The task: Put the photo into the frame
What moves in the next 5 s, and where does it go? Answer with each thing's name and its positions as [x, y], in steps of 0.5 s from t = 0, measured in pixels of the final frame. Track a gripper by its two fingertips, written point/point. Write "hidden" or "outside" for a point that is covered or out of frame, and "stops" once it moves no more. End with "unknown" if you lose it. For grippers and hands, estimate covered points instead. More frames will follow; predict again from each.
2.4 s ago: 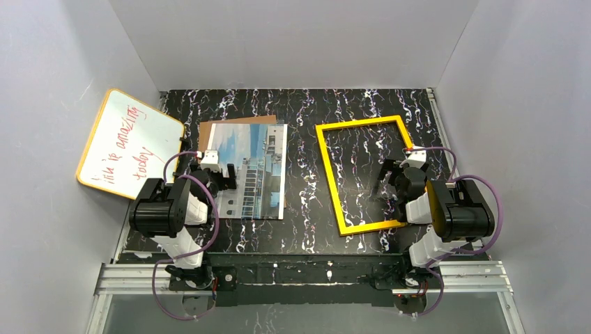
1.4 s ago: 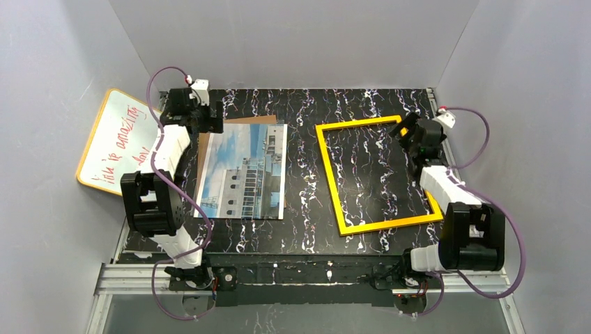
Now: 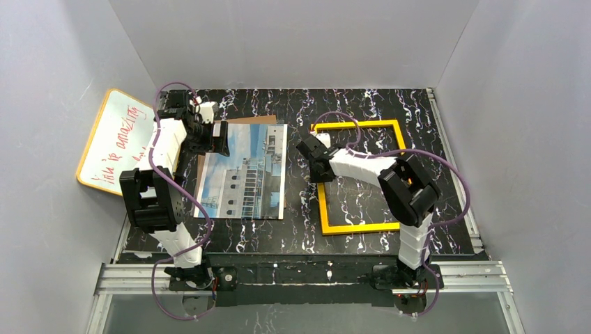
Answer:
yellow wooden picture frame: [363, 175] [330, 164] [295, 151] [290, 146] [296, 144] [305, 144] [315, 144] [328, 150] [331, 157] [334, 169] [335, 175]
left gripper: [224, 123]/[227, 155] [230, 119]/[234, 151] [237, 114]/[243, 147] [251, 98]/[256, 132] [274, 89]/[276, 122] [290, 89]/[290, 122] [303, 94]/[301, 125] [291, 129]/[286, 152] [285, 152]/[277, 173] [293, 154]/[281, 173] [297, 155]/[283, 173]
right gripper: [311, 179]/[328, 181] [287, 157]/[302, 160] [261, 132]/[274, 138] [270, 117]/[282, 127] [285, 115]/[295, 129] [300, 115]/[311, 126] [315, 116]/[328, 123] [342, 125]/[353, 132] [360, 144]/[371, 150] [367, 169]/[382, 172] [371, 183]/[386, 183]

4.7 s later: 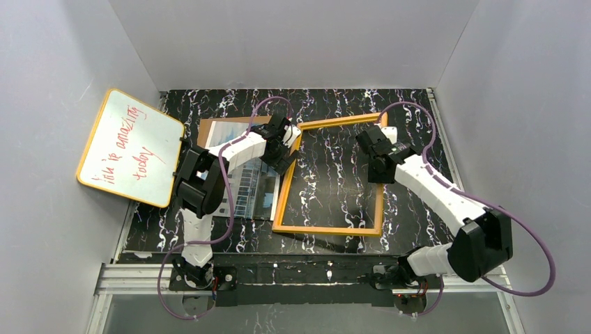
yellow wooden picture frame: [335, 175] [336, 174] [336, 172] [337, 171] [342, 170] [347, 170] stops
left gripper: [296, 154]/[283, 173] [297, 155]/[284, 173] [298, 157]/[286, 174] [299, 159]/[287, 175] [285, 139]/[272, 158] [270, 118]/[256, 140] [258, 131]/[244, 152] [246, 145]/[232, 164] stops
right gripper: [371, 181]/[387, 182] [370, 184]/[385, 183] [369, 187]/[383, 184] [368, 189]/[381, 185] [342, 151]/[347, 162] [315, 112]/[312, 139] [296, 115]/[291, 143] [278, 120]/[272, 149] [277, 119]/[269, 147] [275, 117]/[265, 146] [280, 112]/[273, 140]

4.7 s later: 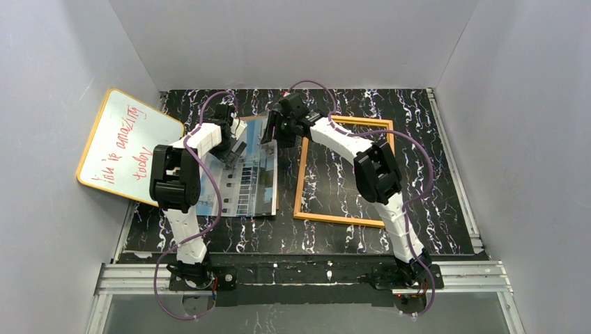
clear plastic sheet: [238, 165] [241, 169] [241, 169] [241, 169] [241, 168] [241, 168] [244, 167] [274, 169] [304, 171] [328, 172] [338, 172]
left gripper: [246, 145]/[232, 164] [246, 145]/[232, 164] [246, 145]/[232, 164] [246, 145]/[232, 164] [247, 145]/[232, 164] [247, 145]/[232, 164] [247, 145]/[233, 164] [257, 142]/[241, 162] [267, 139]/[250, 160] [284, 142]/[267, 163] [301, 157]/[282, 175]
right gripper: [271, 113]/[262, 142] [284, 111]/[279, 139] [285, 107]/[276, 134] [287, 107]/[274, 133] [287, 111]/[273, 135] [285, 115]/[271, 138] [281, 123]/[270, 143] [309, 136]/[304, 148] [336, 148]/[339, 154] [359, 159]/[364, 161] [366, 160]/[372, 164]

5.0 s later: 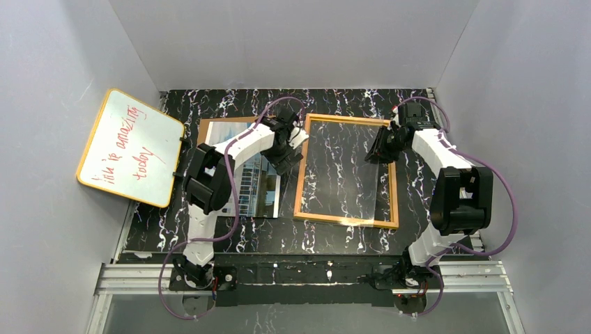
right gripper: [366, 159]/[372, 162] [363, 181]/[374, 192] [361, 192]/[373, 204] [359, 199]/[373, 212] [361, 191]/[371, 201] [362, 184]/[369, 189] [367, 180]/[371, 183] [373, 177]/[377, 181] [377, 175]/[381, 178] stops

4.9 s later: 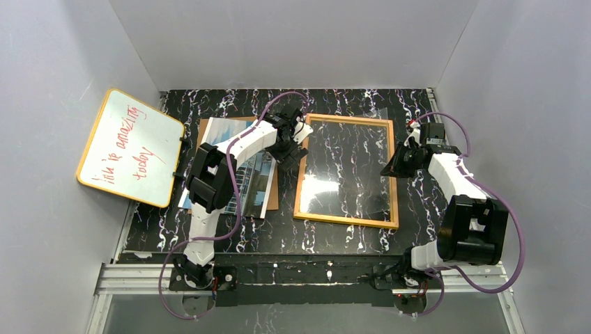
right gripper: [380, 173]/[384, 176] [377, 170]/[380, 173] [374, 166]/[377, 170] [370, 162]/[373, 166] [369, 160]/[372, 164] [368, 161]/[371, 164] [366, 162]/[368, 166] [366, 167]/[369, 170] [365, 171]/[369, 175] [362, 173]/[381, 183] [361, 175]/[384, 186]

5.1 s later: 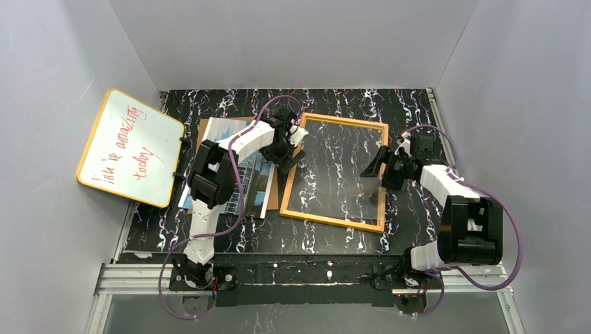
left gripper: [304, 153]/[284, 172] [304, 153]/[284, 172] [304, 153]/[284, 172] [284, 129]/[269, 145] [265, 111]/[255, 126] [251, 127]/[239, 147] [242, 139]/[227, 162] [242, 140]/[228, 162] [243, 140]/[228, 162] [243, 140]/[228, 162] [231, 121]/[221, 138]
right gripper: [360, 175]/[384, 186] [362, 175]/[385, 186] [363, 174]/[386, 185] [334, 150]/[354, 161] [306, 128]/[322, 140] [289, 120]/[291, 140] [277, 114]/[267, 137] [274, 114]/[263, 136] [272, 114]/[260, 135] [263, 132]/[259, 139] [268, 137]/[267, 141]

